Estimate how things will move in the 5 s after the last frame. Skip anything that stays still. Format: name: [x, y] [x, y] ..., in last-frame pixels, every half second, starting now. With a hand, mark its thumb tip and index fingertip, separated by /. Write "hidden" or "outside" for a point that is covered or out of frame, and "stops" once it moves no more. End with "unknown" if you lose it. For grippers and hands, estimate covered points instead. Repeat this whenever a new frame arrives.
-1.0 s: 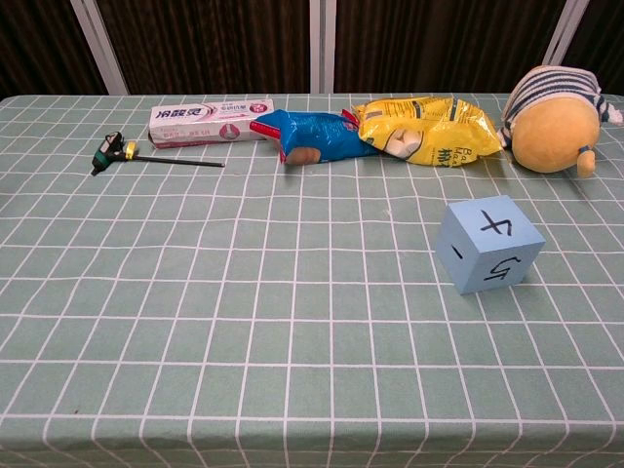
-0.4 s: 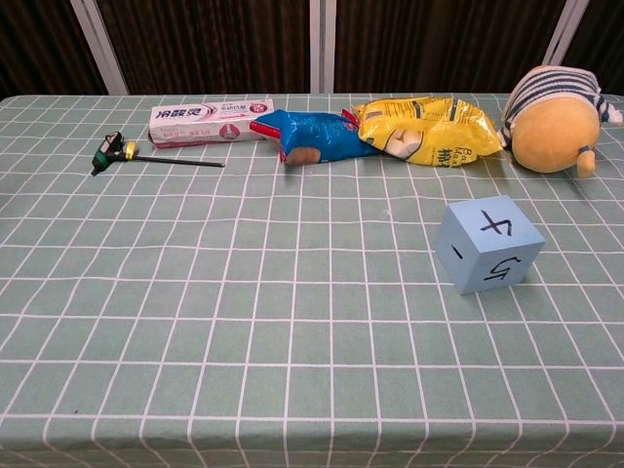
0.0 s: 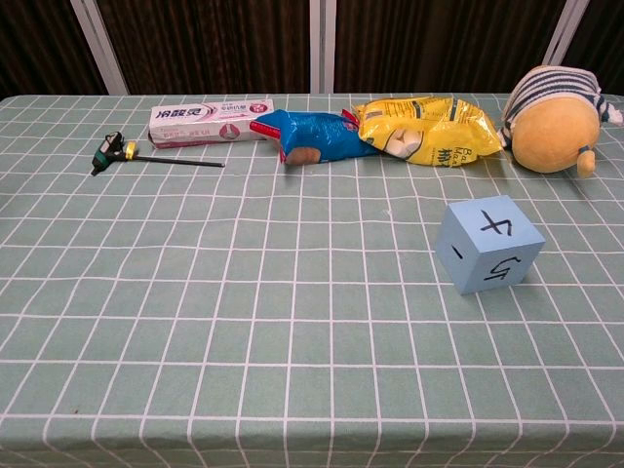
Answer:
light blue numbered cube: [488, 244] [488, 244] [488, 244] [478, 240] [456, 238] [450, 244] [431, 246] [440, 252] [449, 256] stops
right robot hand: outside outside [622, 222]/[538, 205] [572, 216]/[497, 201] [536, 202]/[458, 192] [523, 195]/[441, 196] [490, 198]/[408, 203] [501, 198]/[417, 205] [513, 199]/[428, 208] [500, 200]/[417, 210] [487, 202]/[407, 218]

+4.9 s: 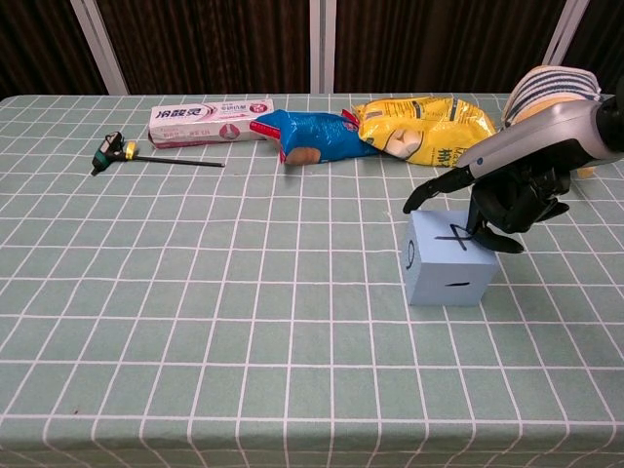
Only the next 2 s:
light blue numbered cube: [449, 256] [464, 276] [471, 288] [491, 301] [498, 310]
right robot hand: [487, 201]/[406, 212] [487, 206]/[413, 243] [489, 207]/[426, 260] [496, 216]/[457, 284] [499, 236]/[474, 309]

